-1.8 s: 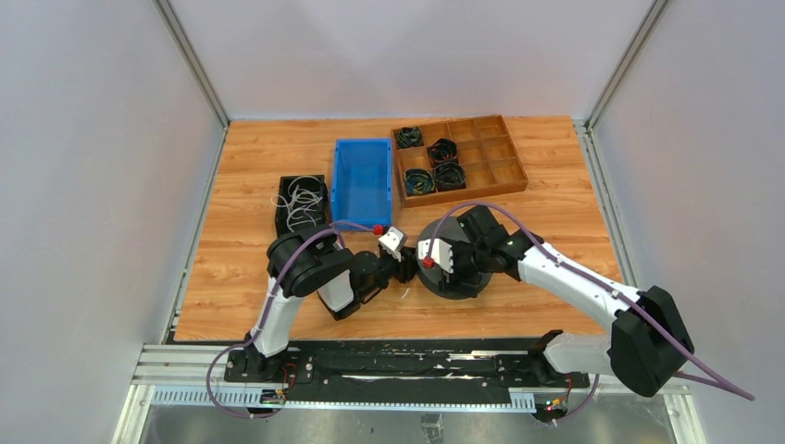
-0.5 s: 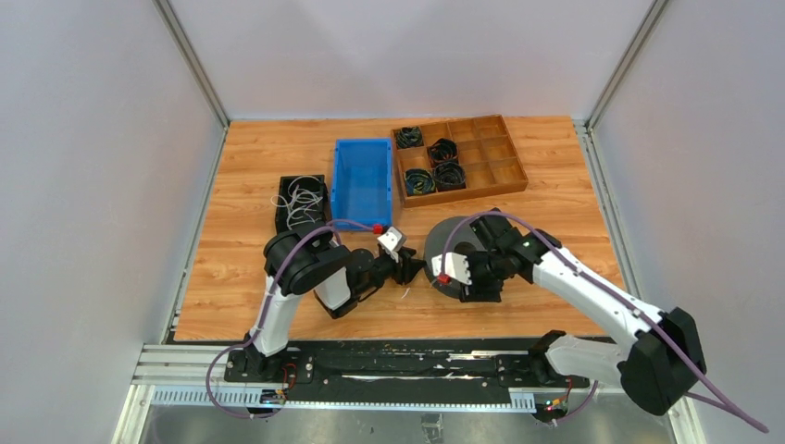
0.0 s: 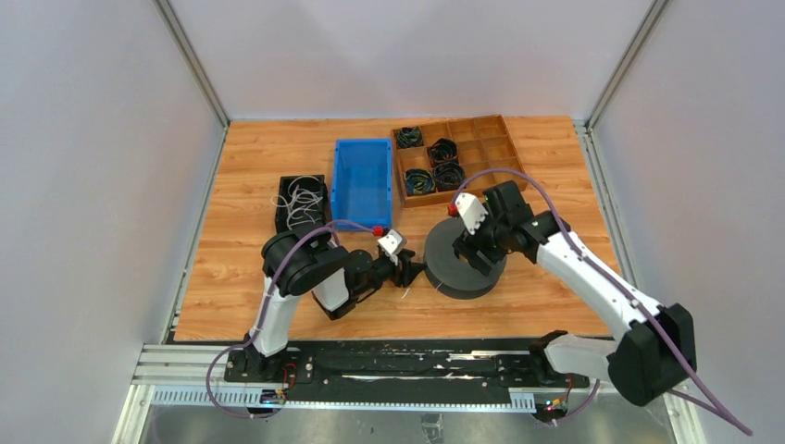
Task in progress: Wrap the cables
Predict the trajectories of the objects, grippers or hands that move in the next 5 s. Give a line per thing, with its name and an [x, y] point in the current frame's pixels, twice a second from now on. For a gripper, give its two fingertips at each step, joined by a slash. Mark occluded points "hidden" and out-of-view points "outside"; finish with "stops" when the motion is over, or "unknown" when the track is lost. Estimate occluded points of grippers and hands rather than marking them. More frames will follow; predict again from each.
dark grey round spool: [465, 258] [465, 258] [464, 256] [461, 254] [459, 254] [459, 254] [456, 252] [447, 248] [441, 247] [440, 252] [439, 254]
robot's left gripper: [415, 253]/[426, 264] [414, 253]/[426, 265] [401, 239]/[412, 251] [404, 234]/[415, 251] [420, 215]/[432, 229] [431, 223]/[442, 229] [432, 230]/[444, 235] [421, 241]/[432, 248] [432, 263]/[439, 274] [431, 248]/[442, 265] [407, 220]/[422, 232]
robot's right gripper: [472, 264]/[490, 240] [471, 255]/[494, 238] [475, 244]/[489, 229] [454, 240]/[458, 220] [468, 228]/[483, 207] [489, 244]/[509, 235] [481, 254]/[497, 249] [470, 238]/[480, 236] [450, 207]/[459, 203] [494, 213]/[506, 208] [488, 256]/[490, 256]

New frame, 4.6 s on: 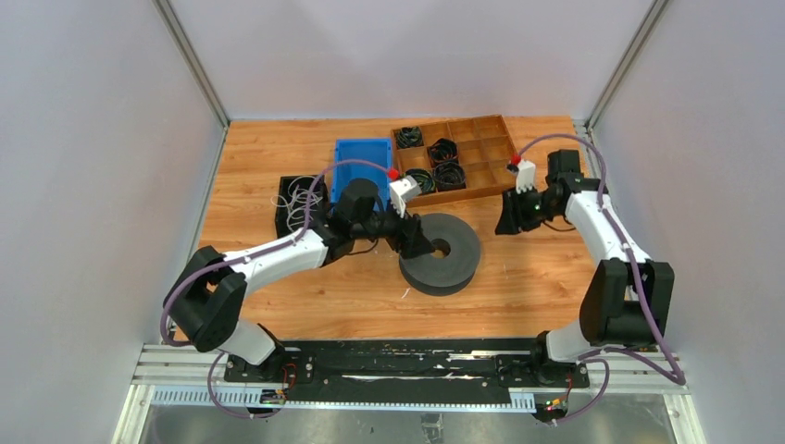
robot's left gripper: [423, 233]/[435, 249] [408, 222]/[423, 234] [415, 233]/[429, 245] [420, 242]/[434, 257] [420, 240]/[436, 254] [420, 238]/[436, 253] [420, 238]/[436, 253] [420, 238]/[437, 252] [421, 238]/[437, 252] [421, 237]/[438, 252] [409, 225]/[432, 248]
robot's right gripper: [497, 231]/[505, 228] [485, 255]/[487, 255] [477, 260]/[479, 260] [472, 263]/[473, 263] [468, 265]/[469, 266] [471, 258]/[472, 258] [474, 257]/[475, 258] [468, 265]/[469, 266] [463, 268]/[464, 269] [463, 267]/[464, 268] [470, 267]/[472, 268]

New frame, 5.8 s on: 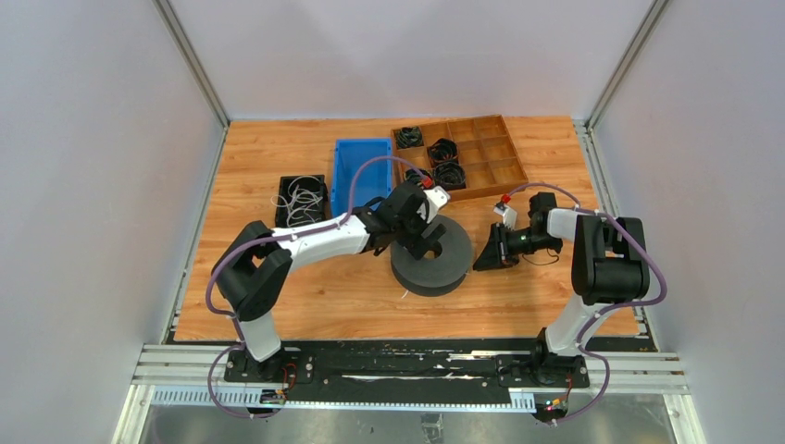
robot's right gripper: [474, 267]/[477, 268] [475, 266]/[477, 267] [475, 266]/[478, 267] [475, 266]/[478, 267] [472, 258]/[474, 259] [469, 261]/[470, 261] [465, 262]/[466, 263] [452, 276]/[453, 277] [452, 272]/[453, 273] [460, 264]/[462, 266] [471, 261]/[473, 263]

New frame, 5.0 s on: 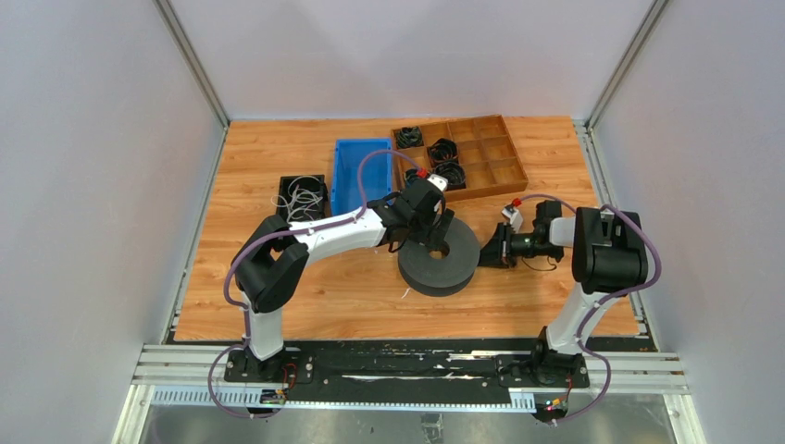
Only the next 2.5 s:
robot's left gripper: [408, 226]/[438, 239] [414, 213]/[444, 229] [352, 153]/[387, 169] [278, 150]/[319, 159] [266, 169]/[307, 176] [272, 174]/[311, 186]
robot's right gripper: [472, 260]/[474, 262] [493, 247]/[495, 249] [527, 195]/[547, 193] [542, 187]/[574, 179] [541, 191]/[574, 182] [539, 193]/[572, 183]

